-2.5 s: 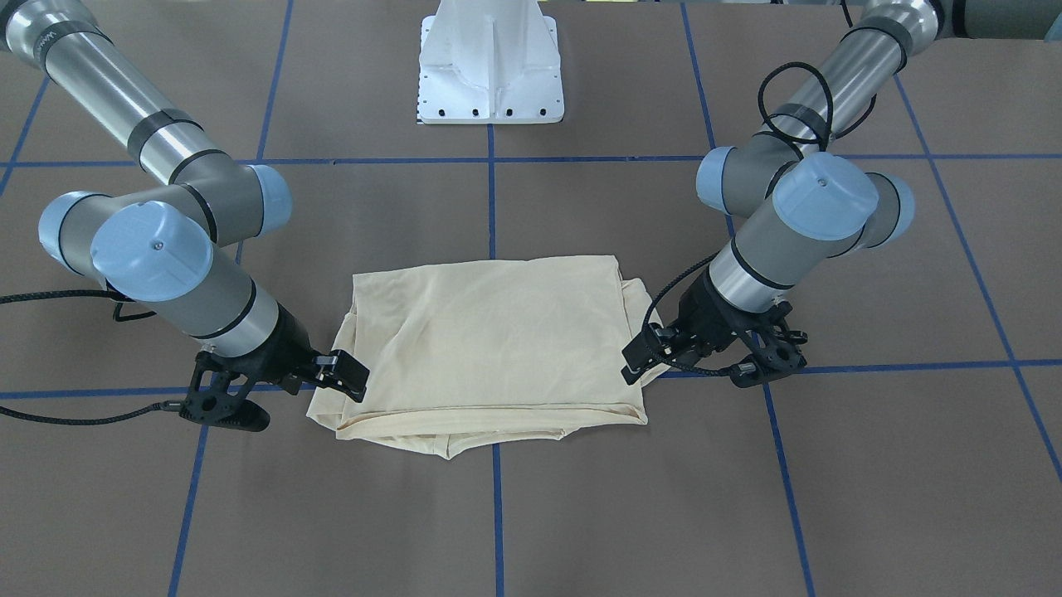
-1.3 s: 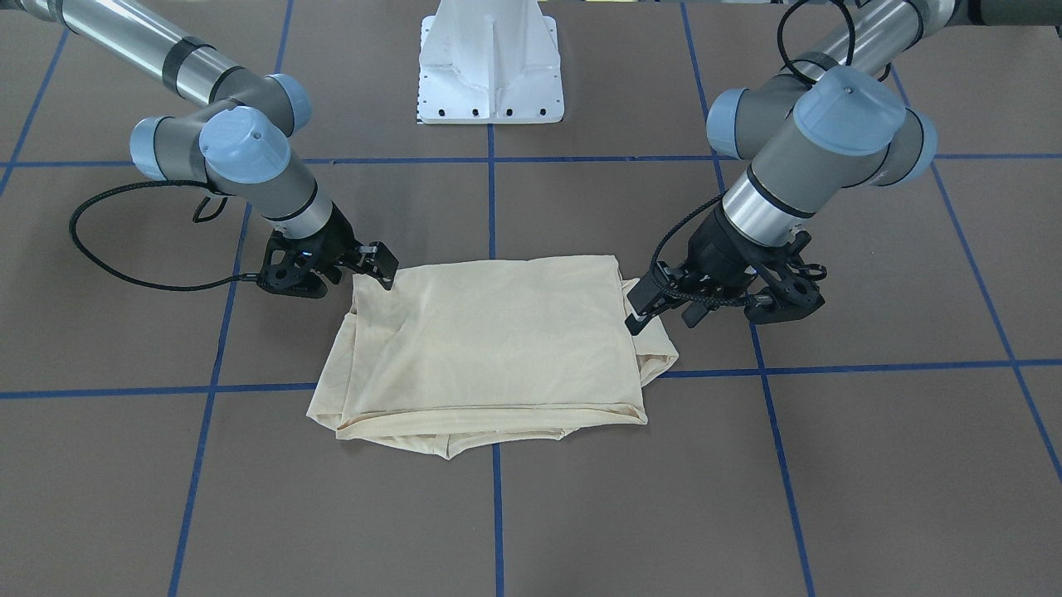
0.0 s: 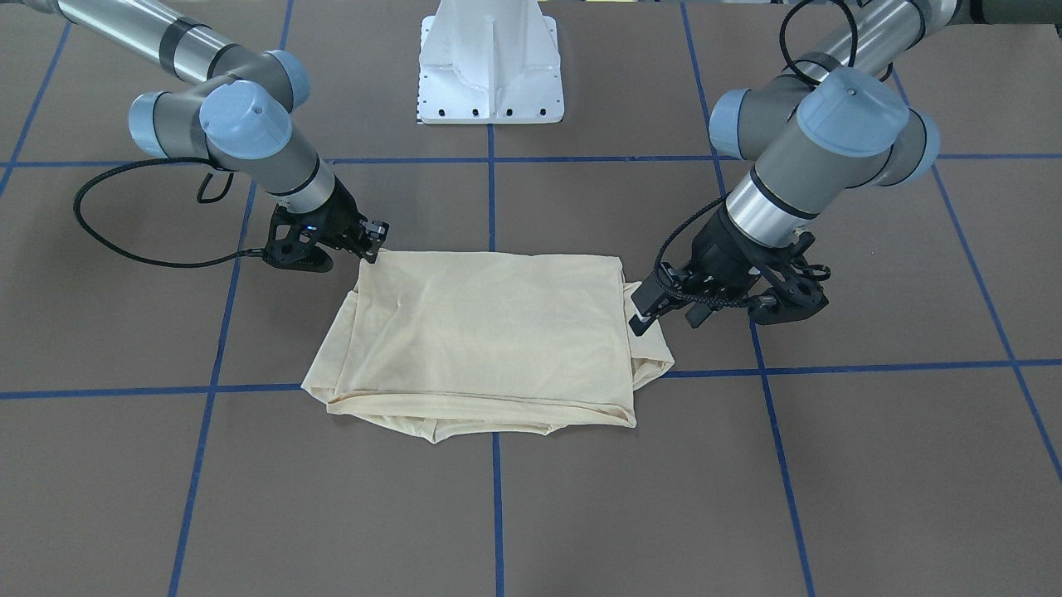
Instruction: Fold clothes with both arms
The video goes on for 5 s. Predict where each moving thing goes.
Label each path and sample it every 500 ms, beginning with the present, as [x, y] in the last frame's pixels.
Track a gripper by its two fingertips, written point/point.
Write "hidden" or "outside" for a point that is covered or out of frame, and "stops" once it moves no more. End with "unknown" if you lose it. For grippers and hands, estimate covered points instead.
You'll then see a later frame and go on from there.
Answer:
cream folded garment: [486, 340] [454, 269] [430, 215] [419, 187] stops
robot's left gripper: [687, 324]/[636, 330] [688, 315]/[635, 322] [690, 313]/[637, 321] [694, 313]/[642, 321] [657, 267]/[606, 272] [578, 172]/[534, 181] [563, 146]/[522, 158] [565, 156]/[530, 169] [562, 160]/[532, 171] [554, 161]/[533, 169] [553, 163]/[532, 171]
robot's right gripper: [372, 258]/[370, 258] [387, 158]/[385, 158] [377, 95]/[375, 95] [356, 80]/[353, 80] [380, 114]/[347, 109] [382, 162]/[331, 158] [375, 187]/[321, 186] [376, 192]/[322, 190] stops

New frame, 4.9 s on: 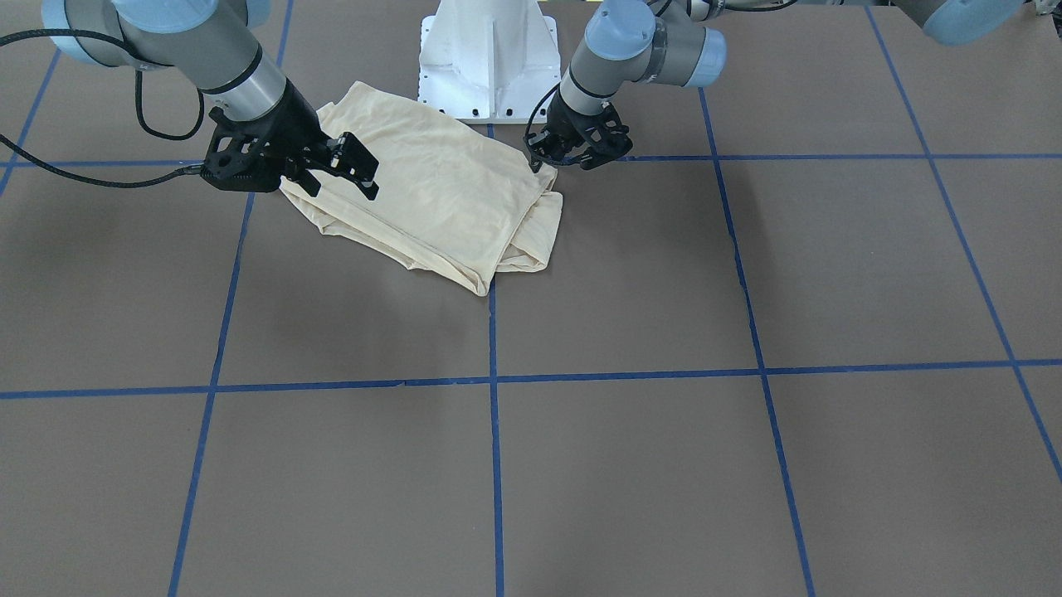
cream folded garment: [422, 187] [422, 187] [422, 188] [429, 191] [437, 209] [447, 235] [456, 261] [476, 296] [488, 312] [496, 319] [504, 326]
robot's left gripper: [553, 163]/[532, 170] [552, 164]/[532, 171] [548, 169]/[539, 173] [544, 184]/[544, 184] [556, 215]/[555, 215] [563, 280]/[563, 280] [550, 333]/[550, 333] [556, 392]/[555, 392] [592, 424]/[592, 424] [638, 406]/[610, 422] [681, 355]/[637, 373]
robot's right gripper: [373, 196]/[320, 193] [372, 197]/[319, 194] [371, 198]/[318, 194] [370, 198]/[316, 195] [368, 199]/[315, 196] [366, 201]/[313, 197] [361, 204]/[308, 199] [355, 207]/[302, 202] [354, 209]/[301, 204] [372, 208]/[319, 205] [426, 205]/[370, 207]

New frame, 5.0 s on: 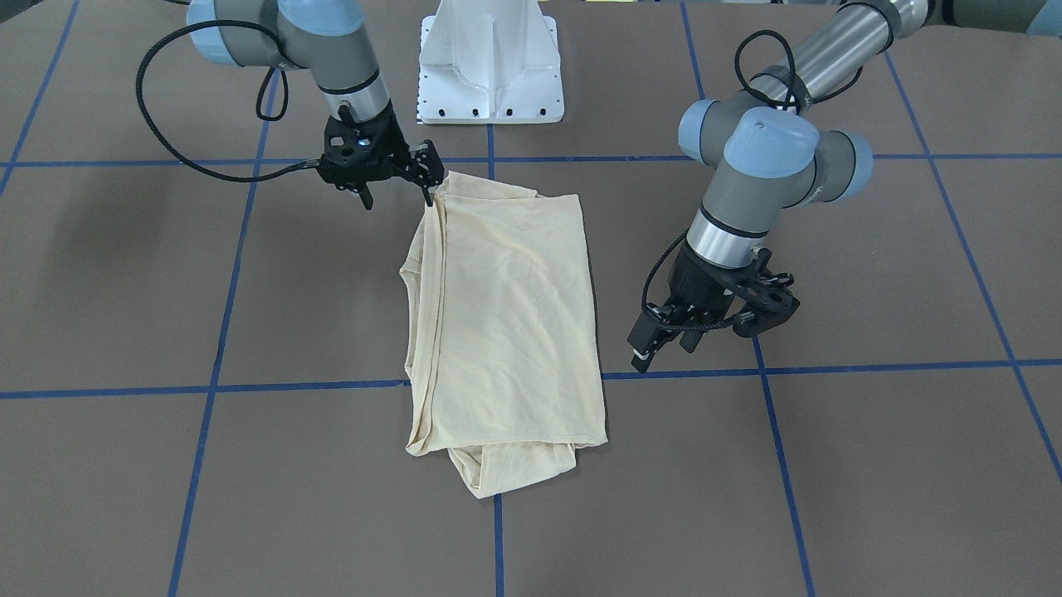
robot's right gripper: [430, 205]/[374, 209] [450, 219]/[396, 224] [443, 221]/[390, 226] [439, 221]/[386, 225] [418, 226]/[364, 229] [397, 217]/[341, 221] [433, 224]/[377, 232] [444, 228]/[390, 236] [442, 226]/[389, 235] stops

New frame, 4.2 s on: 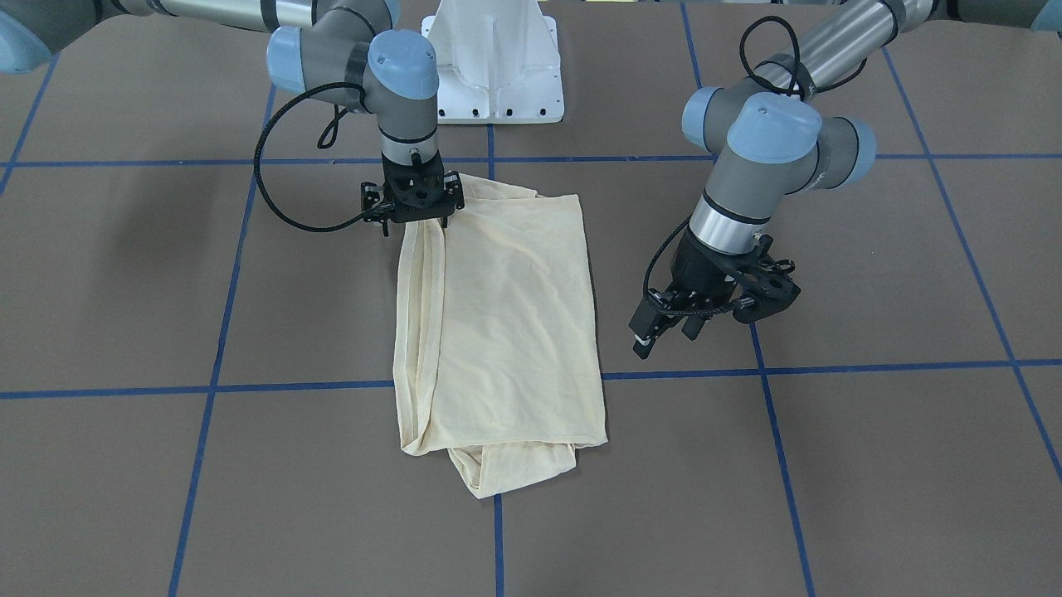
robot's right gripper: [441, 226]/[388, 234] [438, 224]/[385, 232] [426, 227]/[373, 234] [404, 228]/[350, 235] [405, 234]/[349, 242] [438, 277]/[380, 289] [449, 308]/[393, 321] [435, 310]/[379, 322] [421, 313]/[365, 325] [386, 319]/[328, 331] [377, 305]/[317, 318]

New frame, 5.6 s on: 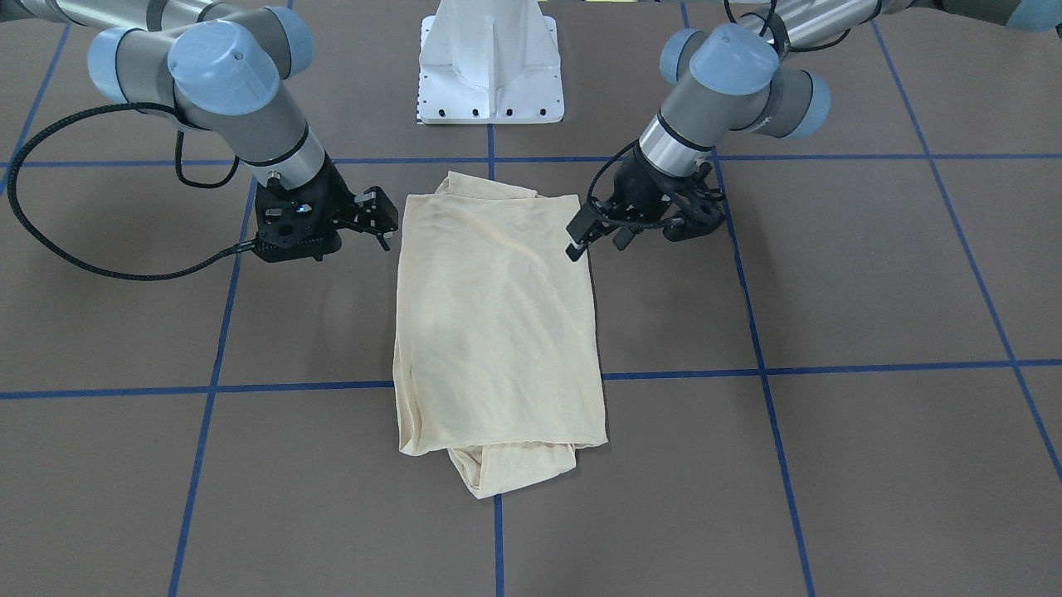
robot's left gripper: [616, 253]/[573, 262] [577, 199]/[541, 205] [580, 194]/[544, 204] [579, 198]/[547, 208] [570, 200]/[547, 207] [553, 204]/[553, 204] [553, 202]/[553, 202] [552, 189]/[551, 189] stops
robot's right gripper: [386, 248]/[324, 257] [395, 224]/[334, 230] [402, 217]/[342, 223] [403, 217]/[343, 223] [401, 218]/[342, 224] [400, 219]/[341, 225] [406, 214]/[348, 219] [429, 199]/[373, 201] [455, 181]/[405, 172] [472, 196]/[427, 180] [473, 205]/[431, 184]

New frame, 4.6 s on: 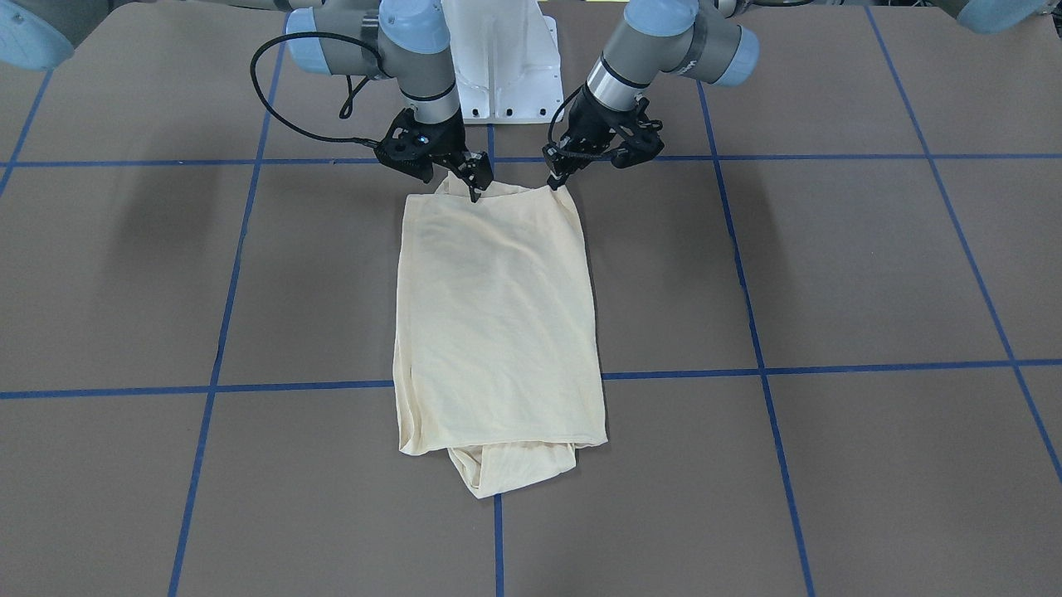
cream folded garment: [499, 327] [499, 327] [499, 327] [499, 327] [499, 327] [499, 327] [499, 326] [498, 324] [494, 310] [488, 291] [482, 272]
robot's left gripper: [552, 189]/[552, 189] [552, 189]/[552, 189] [552, 189]/[552, 189] [552, 189]/[552, 189] [553, 190]/[553, 190] [553, 190]/[553, 190] [553, 190]/[553, 190] [552, 188]/[551, 188] [543, 163]/[542, 163] [526, 117]/[526, 117] [525, 132]/[524, 132]
robot's right gripper: [474, 200]/[430, 182] [471, 206]/[430, 185] [467, 211]/[428, 188] [465, 216]/[426, 192] [464, 215]/[429, 194] [459, 213]/[438, 200] [451, 205]/[449, 204] [449, 202]/[447, 202] [444, 158]/[442, 157] [444, 145]/[442, 144] [429, 176]/[427, 176]

